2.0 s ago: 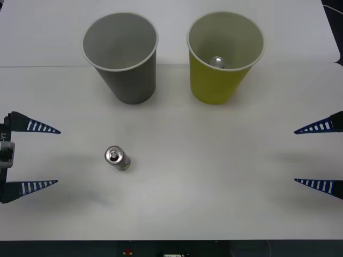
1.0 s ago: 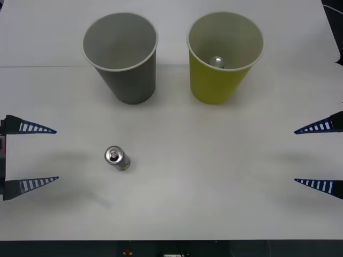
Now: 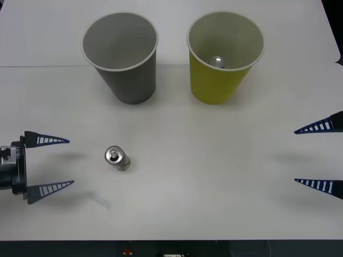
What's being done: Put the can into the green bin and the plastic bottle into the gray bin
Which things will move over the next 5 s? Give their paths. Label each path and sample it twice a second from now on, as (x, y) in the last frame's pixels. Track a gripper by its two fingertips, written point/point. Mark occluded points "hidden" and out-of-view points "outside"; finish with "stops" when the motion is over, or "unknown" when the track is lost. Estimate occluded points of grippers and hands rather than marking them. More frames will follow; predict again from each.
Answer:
dark drink can with silver top: (117, 158) (117, 158) (117, 158) (117, 158) (117, 158) (117, 157) (115, 156) (107, 151) (110, 140) (117, 129) (128, 115)
robot's left gripper: (72, 181)/(67, 144) (83, 181)/(76, 147) (101, 180)/(93, 149) (113, 178)/(105, 148) (126, 173)/(116, 143) (128, 165)/(121, 146) (125, 157)/(124, 155) (118, 153)/(117, 151) (113, 139)/(113, 137) (120, 130)/(120, 128) (138, 118)/(138, 116)

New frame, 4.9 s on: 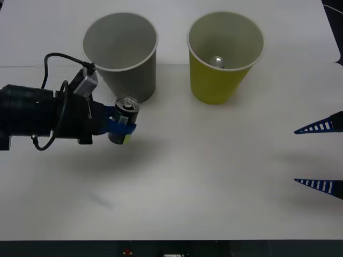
dark drink can with silver top: (124, 120) (141, 101) (166, 71) (200, 41) (219, 28) (230, 23) (216, 59) (208, 62) stops
robot's left gripper: (134, 122)/(133, 120) (149, 107)/(148, 106) (172, 73)/(171, 72) (207, 40)/(206, 39) (233, 17)/(231, 16) (236, 22)/(234, 20) (248, 31)/(225, 11) (231, 38)/(208, 12) (190, 58)/(174, 27) (145, 96)/(136, 60) (112, 140)/(108, 100)

